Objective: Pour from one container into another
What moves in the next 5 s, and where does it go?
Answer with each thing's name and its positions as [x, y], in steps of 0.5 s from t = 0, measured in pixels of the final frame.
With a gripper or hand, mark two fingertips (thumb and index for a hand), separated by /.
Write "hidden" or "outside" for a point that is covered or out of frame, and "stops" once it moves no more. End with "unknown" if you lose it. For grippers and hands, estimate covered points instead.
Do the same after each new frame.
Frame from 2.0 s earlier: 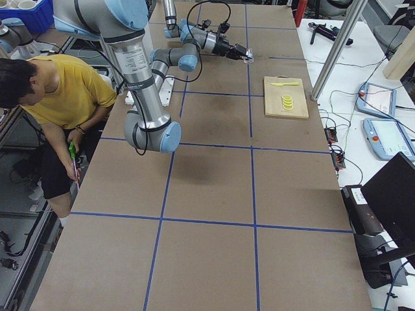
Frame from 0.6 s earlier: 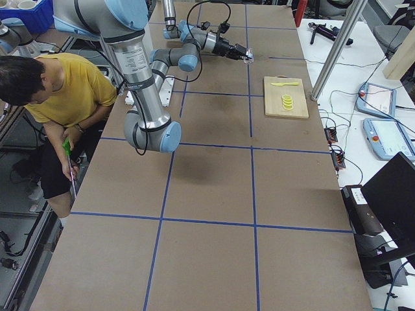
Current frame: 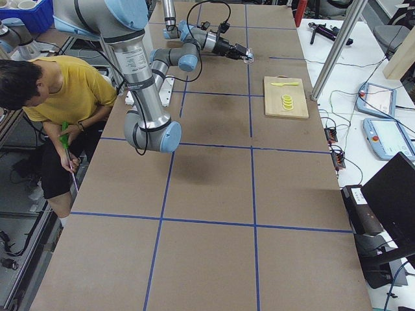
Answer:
green-handled grabber tool: [68, 155] [70, 157] [71, 158] [71, 160] [72, 162] stops
hand on the left: [78, 162]/[73, 171] [80, 165]/[76, 174] [80, 168]/[77, 176] [80, 169]/[77, 178] [80, 171]/[77, 179] [81, 171]/[77, 179] [81, 171]/[77, 179] [81, 171]/[77, 179] [81, 170]/[78, 178] stops
hand on the right: [60, 135]/[67, 145] [62, 140]/[70, 149] [63, 144]/[71, 152] [64, 147]/[72, 154] [65, 149]/[73, 156] [65, 149]/[73, 156] [66, 148]/[73, 155] [66, 148]/[73, 155] [66, 147]/[73, 154] [66, 145]/[73, 153] [66, 142]/[73, 151]
robot's left gripper: [222, 48]/[221, 50] [222, 47]/[220, 50] [222, 41]/[219, 47] [223, 35]/[219, 40] [224, 29]/[219, 35] [234, 25]/[227, 32] [243, 17]/[235, 25] outside/[240, 5] outside outside outside

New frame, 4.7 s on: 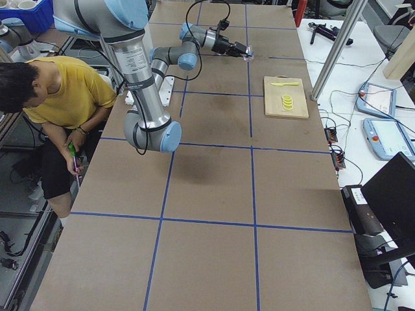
clear glass cup: [248, 53] [247, 55] [246, 57] [245, 61] [240, 74] [233, 86] [226, 98] [221, 108] [219, 116] [218, 132] [216, 140]
hand on the left: [82, 168]/[78, 175] [82, 168]/[78, 176] [82, 169]/[78, 177] [82, 169]/[78, 177] [82, 169]/[77, 177] [81, 169]/[77, 178] [80, 171]/[76, 179] [78, 175]/[75, 183] [77, 181]/[73, 189] stops
robot's right gripper: [249, 57]/[252, 55] [249, 57]/[252, 55] [248, 57]/[252, 55] [246, 63]/[249, 64] [242, 74]/[245, 76] [235, 87]/[236, 92] [228, 98]/[228, 104] [225, 107]/[224, 113] [223, 117]/[223, 123] [222, 133]/[222, 139] [220, 140]/[220, 146]

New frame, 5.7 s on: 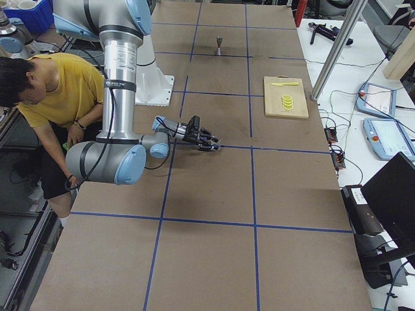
hand on the right: [68, 143]/[73, 150] [68, 143]/[73, 150] [68, 143]/[73, 150] [69, 143]/[73, 150] [69, 143]/[73, 150] [67, 139]/[73, 148] [66, 135]/[73, 147] [66, 135]/[72, 147] [66, 135]/[72, 146] outside outside
robot's right gripper: [218, 142]/[218, 148] [218, 142]/[218, 148] [218, 139]/[218, 148] [217, 136]/[217, 149] [217, 135]/[217, 148] [217, 134]/[217, 147] [217, 135]/[217, 148] [218, 136]/[218, 148] [220, 128]/[221, 140] [233, 131]/[236, 143] [241, 150]/[247, 165]

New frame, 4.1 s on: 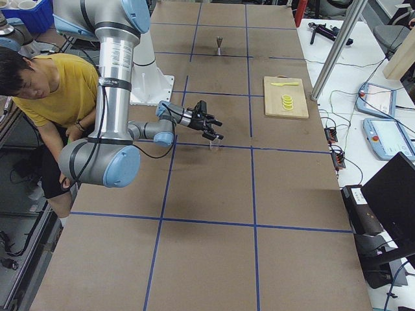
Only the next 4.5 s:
green-handled grabber tool: hidden hidden hidden [71, 162] [71, 162] [71, 161] [71, 159] [70, 156] [68, 154] [67, 152]
hand on the left: [69, 181]/[66, 189] [76, 177]/[72, 184] [82, 174]/[78, 180] [77, 174]/[73, 181] [77, 172]/[73, 180] [76, 171]/[72, 178] [73, 170]/[69, 175] [67, 154]/[63, 160] [61, 139]/[57, 145] [57, 131]/[54, 137]
hand on the right: [66, 135]/[71, 146] outside outside [65, 140]/[71, 150] outside outside [64, 138]/[70, 148] [61, 136]/[66, 145] [58, 135]/[63, 143] [56, 134]/[61, 141]
robot's right gripper: [222, 126]/[224, 138] [236, 135]/[239, 147] [241, 157]/[248, 173] [225, 178]/[229, 199] [206, 193]/[206, 216] [202, 198]/[200, 221] [201, 201]/[199, 224] [202, 199]/[200, 222] [202, 197]/[201, 220] [203, 196]/[201, 219]

